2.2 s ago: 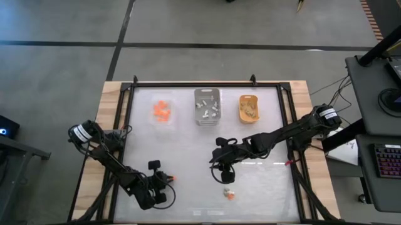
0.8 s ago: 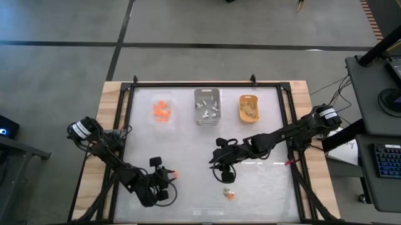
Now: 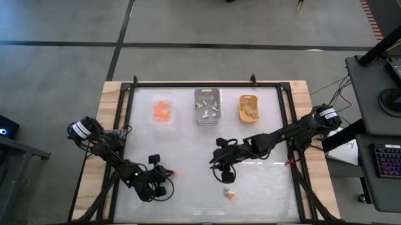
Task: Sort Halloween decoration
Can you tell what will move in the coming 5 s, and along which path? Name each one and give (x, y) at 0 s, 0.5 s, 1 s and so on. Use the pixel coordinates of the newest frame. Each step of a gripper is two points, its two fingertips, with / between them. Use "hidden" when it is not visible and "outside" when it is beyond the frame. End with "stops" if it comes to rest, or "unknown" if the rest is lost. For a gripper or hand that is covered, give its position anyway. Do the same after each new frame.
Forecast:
small orange decoration: (174, 173) (175, 169) (177, 166) (165, 124) (162, 115) (159, 108) stops
robot's left gripper: (173, 172)/(173, 172) (174, 170)/(174, 170) (176, 167)/(176, 167) (166, 125)/(166, 125) (153, 101)/(153, 101) (152, 98)/(155, 100) (174, 116)/(176, 119) (180, 132)/(182, 135) stops
robot's right gripper: (210, 168)/(210, 164) (211, 168)/(210, 164) (211, 168)/(210, 164) (211, 167)/(210, 164) (210, 167)/(210, 163) (210, 167)/(210, 163) (219, 172)/(220, 169) (228, 183)/(230, 181) (227, 185)/(229, 183) (224, 191)/(228, 188) (225, 189)/(229, 186)

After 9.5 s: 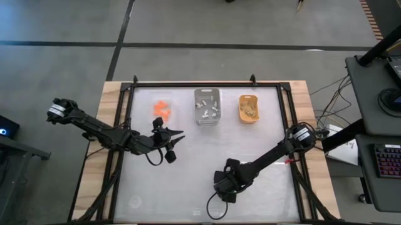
small tan decoration: hidden hidden hidden (195, 165) hidden hidden hidden (248, 109) stops
robot's left gripper: (183, 132)/(185, 135) (187, 134)/(188, 137) (187, 135)/(189, 139) (184, 141)/(185, 144) (180, 141)/(181, 145) (179, 144)/(180, 147) (179, 143)/(180, 147) (181, 146)/(182, 150) (195, 157)/(196, 160) (210, 175)/(210, 179) (215, 183)/(215, 187)
robot's right gripper: (225, 181)/(225, 180) (222, 177)/(222, 177) (208, 175)/(208, 175) (196, 165)/(196, 165) (194, 148)/(194, 148) (232, 104)/(232, 104) (246, 108)/(247, 108) (232, 129)/(232, 129) (235, 170)/(235, 170) (235, 191)/(235, 191) (236, 199)/(236, 199)

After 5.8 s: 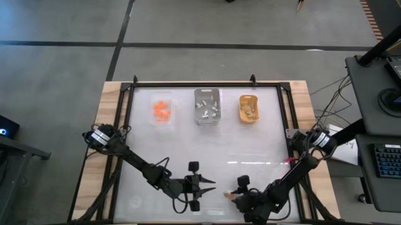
small orange decoration: (230, 195) (228, 195) (227, 194) (226, 193) (225, 193) (224, 192) (224, 191) (224, 191) (223, 190) (223, 188) (218, 186)
small orange decoration: (230, 198) (229, 197) (228, 196) (228, 196) (227, 195) (226, 194) (226, 194) (226, 194) (226, 193) stops
robot's left gripper: (216, 183)/(216, 187) (216, 183)/(216, 187) (215, 183)/(216, 187) (215, 183)/(216, 187) (215, 183)/(215, 187) (215, 185)/(215, 189) (207, 182)/(208, 186) (202, 192)/(202, 196) (200, 189)/(199, 193) (197, 187)/(197, 191) (191, 176)/(191, 180)
robot's right gripper: (233, 200)/(231, 194) (231, 199)/(230, 194) (229, 195)/(228, 192) (227, 197)/(227, 192) (227, 198)/(227, 190) (226, 196)/(226, 190) (225, 195)/(225, 189) (225, 195)/(225, 189) (224, 193)/(224, 187) (224, 192)/(224, 186) (214, 174)/(215, 169)

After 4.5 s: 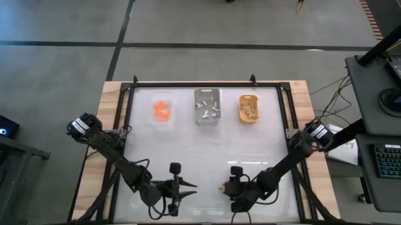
small orange decoration: (223, 188) (218, 186) (213, 184) (209, 182) (209, 182) (209, 182) (209, 182) (210, 181) (212, 179) (194, 154) (181, 136)
robot's left gripper: (197, 187)/(197, 191) (191, 176)/(191, 180) (196, 178)/(195, 182) (210, 176)/(210, 185) (211, 178)/(210, 187) (210, 176)/(209, 184) (210, 177)/(209, 182) (210, 179)/(210, 179) (211, 177)/(211, 177) (194, 154)/(194, 154) (160, 103)/(160, 103)
robot's right gripper: (224, 192)/(224, 186) (214, 174)/(215, 169) (217, 158)/(217, 151) (225, 157)/(226, 151) stops

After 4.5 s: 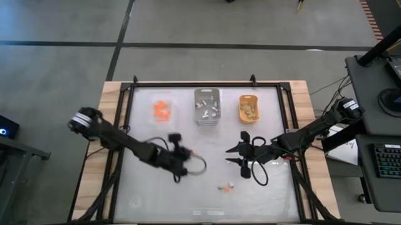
small orange decoration: (194, 154) (181, 136) (168, 117) (157, 102) stops
robot's left gripper: (194, 154)/(194, 154) (160, 103)/(160, 103) (155, 97)/(159, 100) (180, 125)/(183, 129) (181, 137)/(183, 142) (181, 138)/(184, 143) (182, 139)/(184, 144) stops
robot's right gripper: (226, 159)/(226, 153) (226, 159)/(226, 153) (225, 158)/(226, 153) (228, 170)/(230, 166) (238, 183)/(241, 178) (234, 186)/(237, 182) (233, 188)/(235, 183) (232, 187)/(234, 182) (232, 182)/(232, 182) (218, 140)/(218, 140) (200, 103)/(200, 103)

